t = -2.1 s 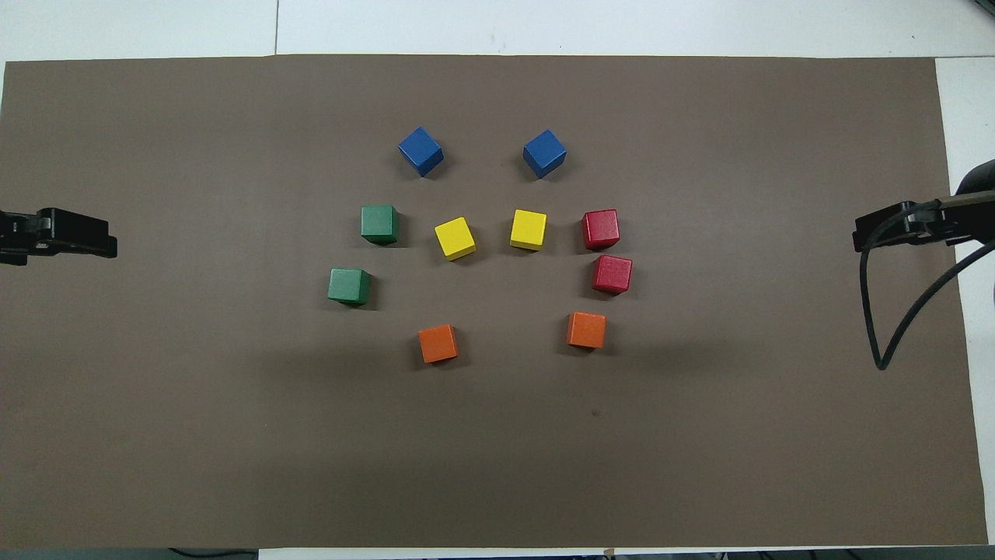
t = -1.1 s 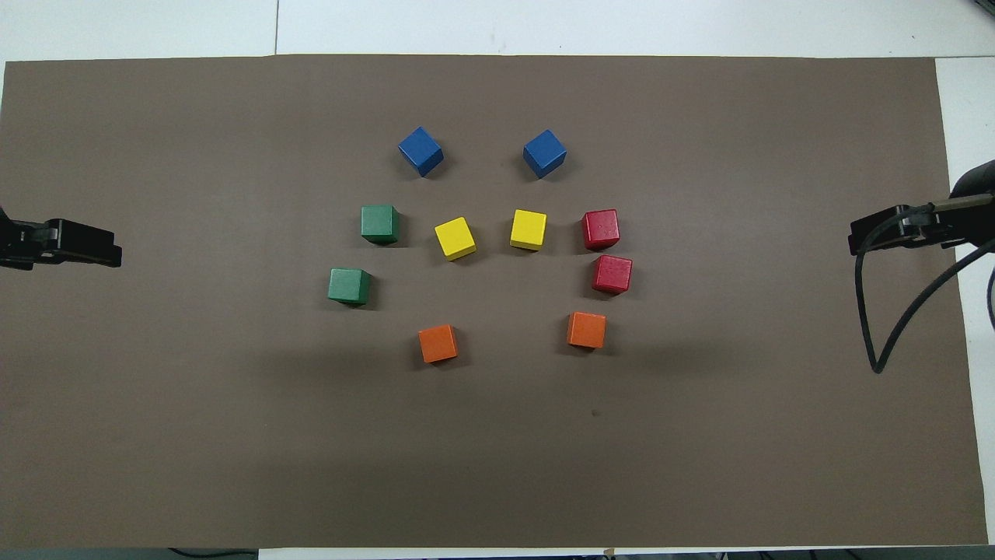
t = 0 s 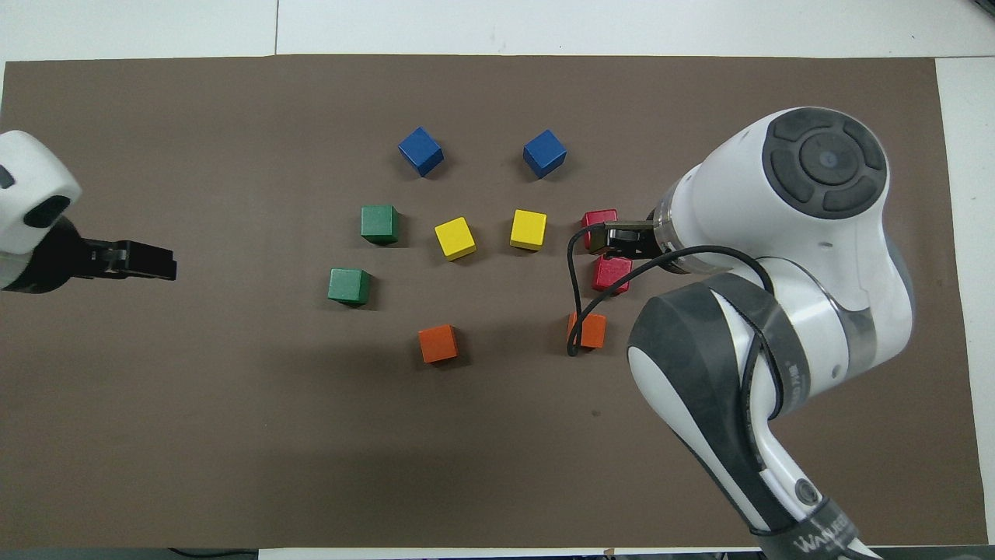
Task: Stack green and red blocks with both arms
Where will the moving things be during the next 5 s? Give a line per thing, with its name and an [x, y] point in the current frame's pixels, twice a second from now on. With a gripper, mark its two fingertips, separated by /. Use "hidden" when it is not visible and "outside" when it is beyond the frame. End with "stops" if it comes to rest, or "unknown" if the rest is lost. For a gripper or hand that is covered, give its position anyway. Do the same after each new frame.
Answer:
green block: [348, 286] [348, 286] [348, 286] [348, 286] [350, 286] [354, 286] [355, 286] [274, 284] [209, 296] [173, 316] [162, 322]
red block: [611, 275] [611, 275] [611, 275] [611, 275] [611, 275] [633, 267] [691, 247] [750, 238] [768, 240] [762, 247] [759, 251]
robot's left gripper: [167, 268]/[89, 268] [311, 279]/[246, 273] [345, 275]/[287, 271] [366, 274]/[310, 274] [382, 278]/[328, 279] [387, 281]/[334, 281] [374, 282]/[344, 281] [313, 271]/[279, 272] [187, 295]/[152, 296] [168, 316]/[136, 317] [177, 316]/[145, 317]
robot's right gripper: [681, 256]/[610, 250] [667, 259]/[602, 252] [657, 265]/[598, 258] [654, 268]/[598, 261] [646, 270]/[592, 264] [638, 272]/[594, 267] [676, 256]/[641, 253] [794, 226]/[759, 229] [779, 236]/[746, 239] [778, 241]/[747, 244] [774, 247]/[743, 250]

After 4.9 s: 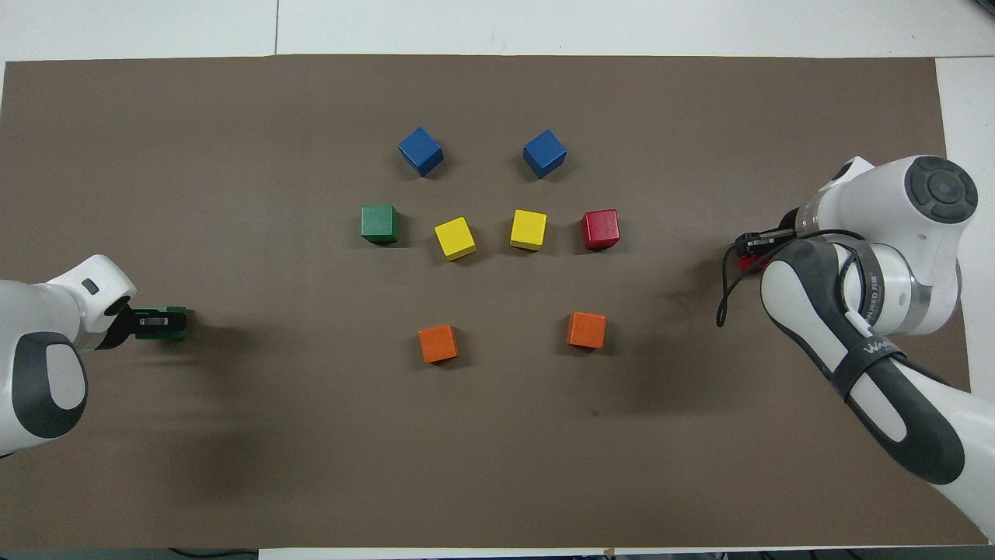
green block: [378, 224] [378, 224] [378, 224] [378, 224] [378, 224] [378, 224] [378, 224] [378, 224] [380, 225] [382, 226] [345, 215]
red block: [600, 229] [600, 229] [600, 229] [600, 229] [600, 229] [600, 229] [600, 229] [600, 229] hidden [774, 221] [775, 229]
robot's left gripper: [177, 318]/[146, 318] [176, 313]/[145, 313] [176, 314]/[142, 313] [152, 287]/[92, 284] [248, 224]/[185, 221] [358, 216]/[300, 215] [392, 211]/[337, 211] [400, 208]/[347, 207] [404, 219]/[351, 215] [402, 226]/[364, 223] [380, 221]/[348, 219]
robot's right gripper: [775, 246]/[744, 249] [773, 249]/[742, 252] [776, 248]/[738, 252] [797, 242]/[740, 249] [727, 214]/[661, 216] [650, 219]/[590, 220] [640, 218]/[584, 221] [627, 223]/[581, 226] [627, 230]/[596, 234] [757, 217]/[721, 221] [797, 229]/[762, 233]

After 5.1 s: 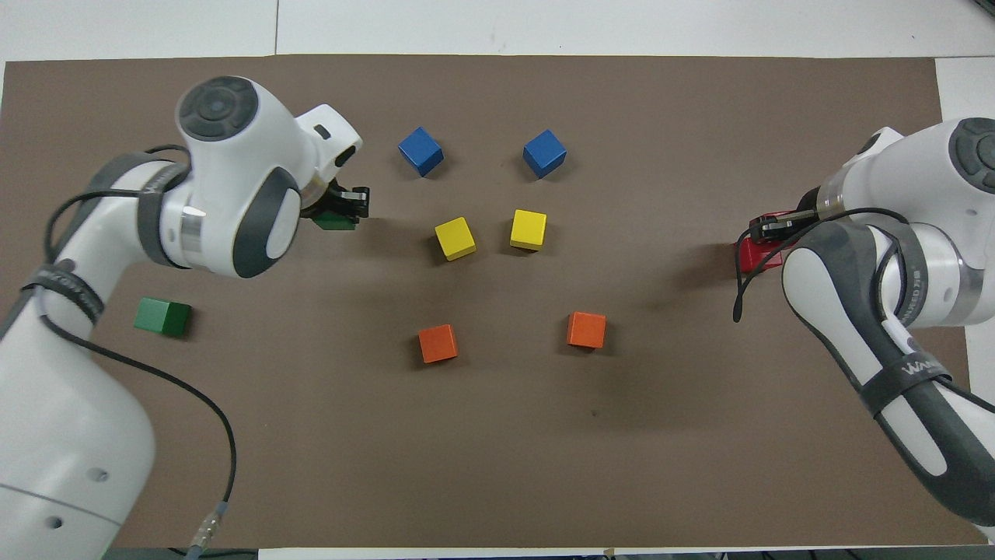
green block: [334, 212] [178, 240] [127, 273] [135, 294] [139, 301] stops
robot's left gripper: [353, 213]/[320, 213] [183, 249]/[146, 248] [140, 283]/[107, 278] [152, 301]/[120, 295] [155, 306]/[124, 299] [162, 314]/[109, 300] [116, 289]/[57, 274] [61, 247]/outside [43, 238]/outside [51, 258]/outside [83, 269]/outside
robot's right gripper: [792, 232]/[758, 235] [785, 240]/[751, 243] [787, 244]/[754, 247] [789, 248]/[756, 251] [791, 247]/[755, 250] [805, 240]/[747, 246] [850, 220]/[782, 228] [921, 248]/[838, 259] [916, 242]/[834, 252] [919, 240]/[836, 248] [924, 233]/[840, 240]

